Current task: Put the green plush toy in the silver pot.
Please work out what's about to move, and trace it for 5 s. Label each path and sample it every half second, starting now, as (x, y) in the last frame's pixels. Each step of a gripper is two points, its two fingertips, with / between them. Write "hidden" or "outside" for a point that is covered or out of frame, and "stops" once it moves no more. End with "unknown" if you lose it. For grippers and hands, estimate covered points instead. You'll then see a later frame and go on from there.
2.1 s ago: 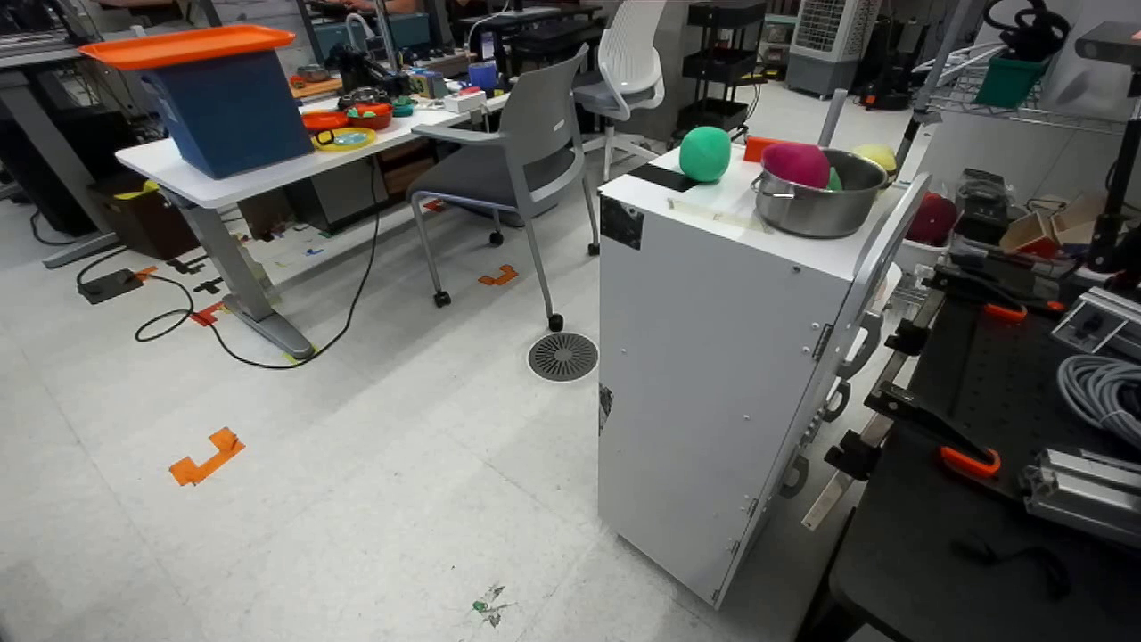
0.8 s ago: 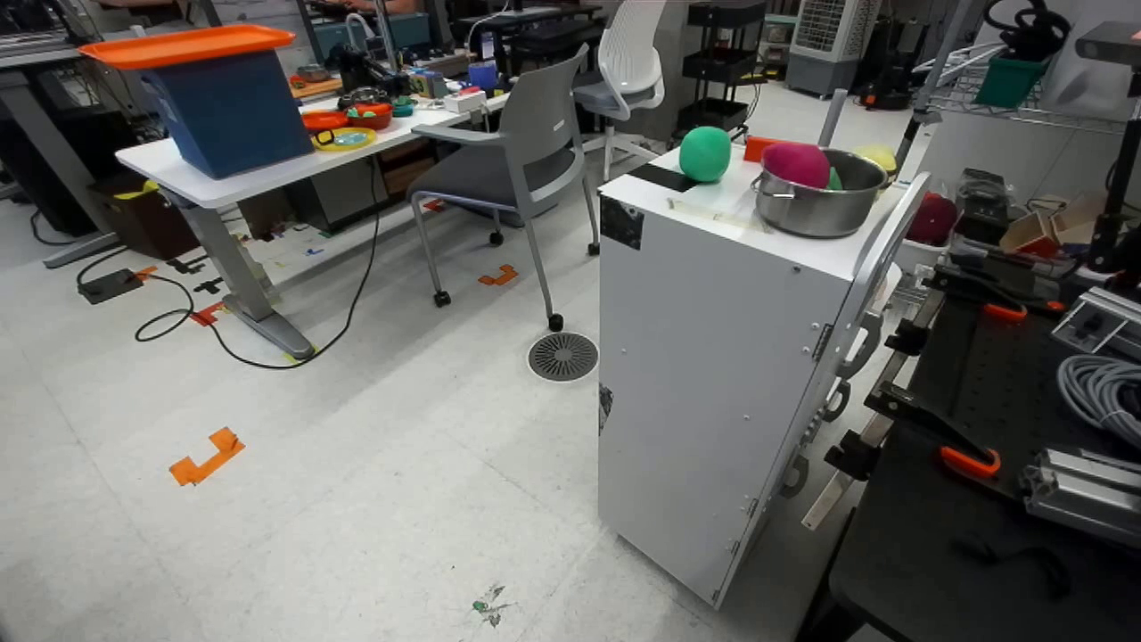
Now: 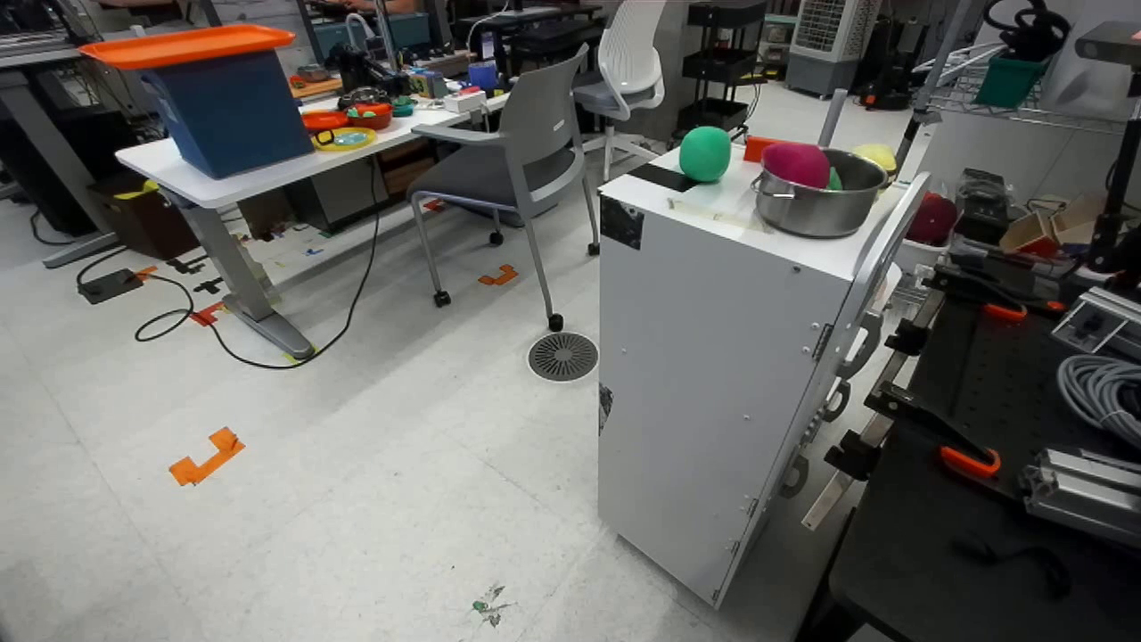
black robot gripper: outside outside outside outside outside outside (776, 16)/(808, 12) (765, 22)/(799, 18) (753, 29)/(788, 25) (741, 35)/(778, 32) (731, 52)/(769, 44)

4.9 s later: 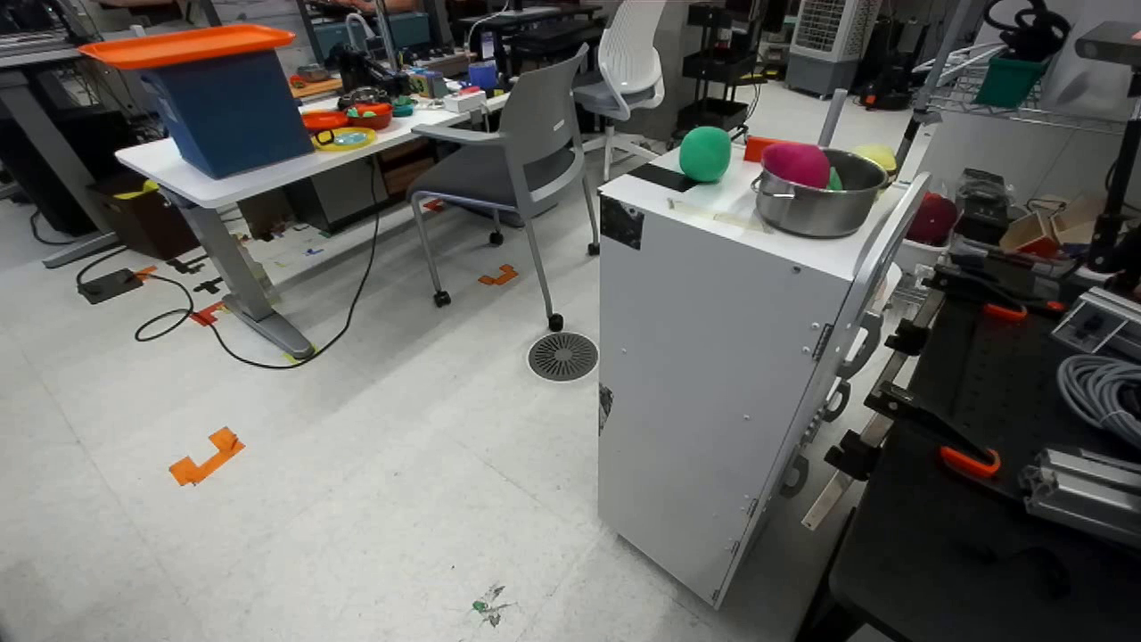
black robot gripper: (733, 46)/(772, 39) (725, 68)/(763, 58) (718, 103)/(756, 93) (717, 117)/(755, 103) (715, 129)/(753, 111) (708, 131)/(746, 112) (700, 132)/(739, 112) (696, 140)/(736, 119) (699, 154)/(735, 131) (705, 156)/(727, 140) (717, 150)/(734, 136)

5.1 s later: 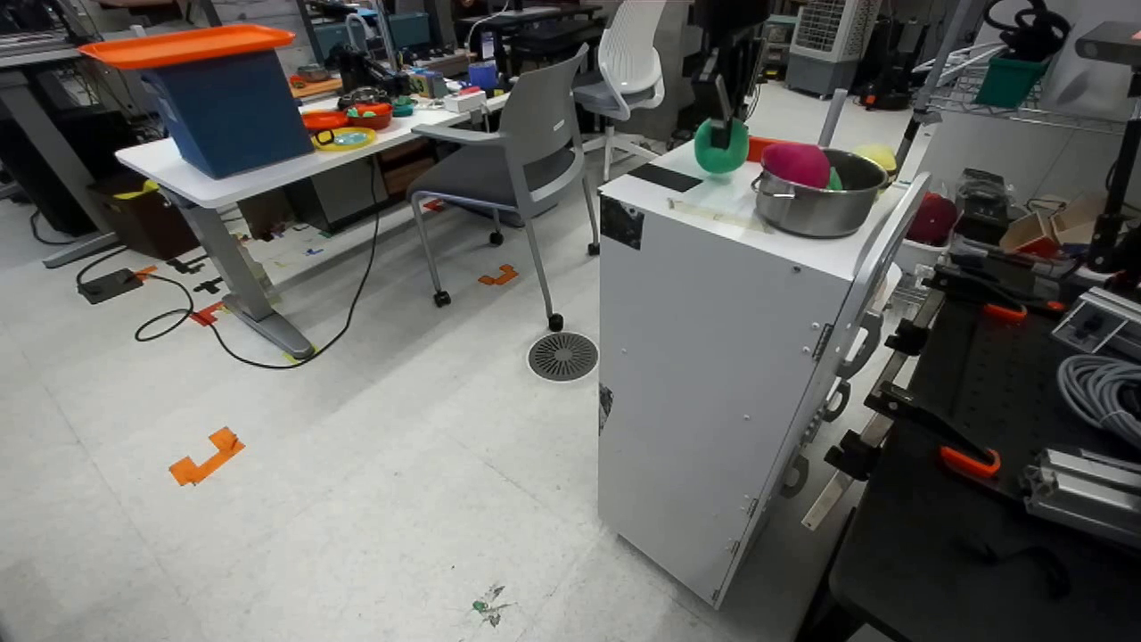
green plush ball: (720, 146) (731, 93) (746, 36) (752, 15) (748, 19) (744, 23) (759, 6) hidden hidden (836, 25) (864, 54)
black robot gripper: (720, 148)/(736, 134) (731, 97)/(745, 87) (745, 36)/(758, 32) (751, 13)/(763, 11) (748, 16)/(761, 13) (745, 19)/(758, 16) outside outside outside (836, 29)/(843, 20) (865, 58)/(867, 46)

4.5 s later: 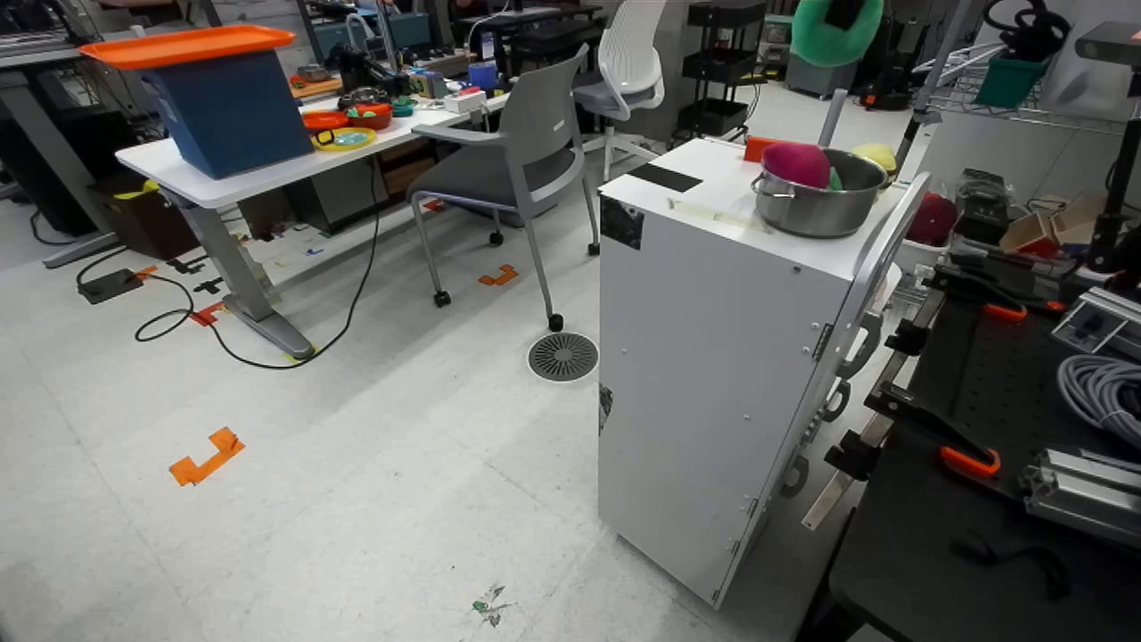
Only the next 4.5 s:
green plush ball: (836, 25) (866, 56) (877, 76) (865, 129) (859, 152) stops
black robot gripper: (836, 29)/(843, 20) (867, 61)/(869, 48) (877, 87)/(878, 70) (883, 62)/(875, 82) (861, 40)/(862, 64) (831, 30)/(849, 39) outside outside outside outside

